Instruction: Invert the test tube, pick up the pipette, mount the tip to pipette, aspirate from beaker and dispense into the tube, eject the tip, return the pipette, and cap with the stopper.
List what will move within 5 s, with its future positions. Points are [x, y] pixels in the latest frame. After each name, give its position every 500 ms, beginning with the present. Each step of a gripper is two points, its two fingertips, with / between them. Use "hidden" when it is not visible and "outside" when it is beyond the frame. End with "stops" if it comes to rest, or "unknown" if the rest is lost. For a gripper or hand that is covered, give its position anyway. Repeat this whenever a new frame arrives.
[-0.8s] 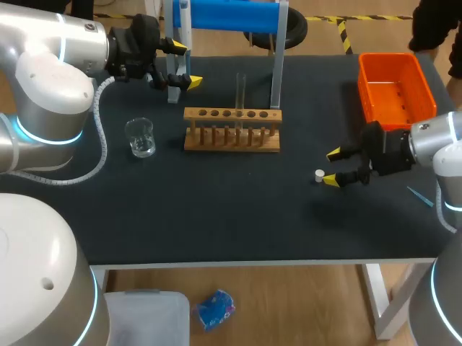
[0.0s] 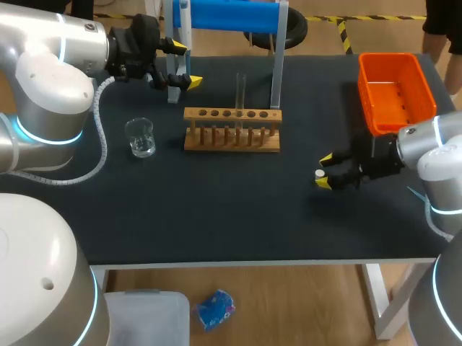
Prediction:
small white stopper: [319, 175] [319, 175] [319, 175] [318, 170] [313, 145] [306, 119] [287, 83] [279, 78] [273, 76] [261, 69] [254, 67]
robot's right gripper: [315, 183]/[319, 166] [313, 181]/[316, 168] [313, 180]/[316, 170] [314, 175]/[315, 170] [311, 159]/[313, 154] [303, 120]/[305, 115] [282, 84]/[284, 79] [274, 79]/[276, 74] [268, 77]/[269, 72] [255, 68]/[256, 63] [245, 68]/[246, 63]

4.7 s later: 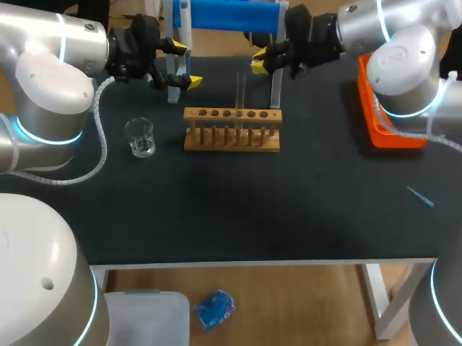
small white stopper: [256, 66] [252, 68] [247, 70] [243, 72] stops
robot's right gripper: [251, 68]/[252, 62] [242, 68]/[243, 63] [238, 70]/[238, 65] [238, 74]/[238, 69] [237, 78]/[238, 73] [237, 78]/[240, 67] [236, 73]/[241, 53] [236, 62]/[237, 60] [235, 64]/[235, 64] [235, 69]/[235, 69] [237, 70]/[237, 70]

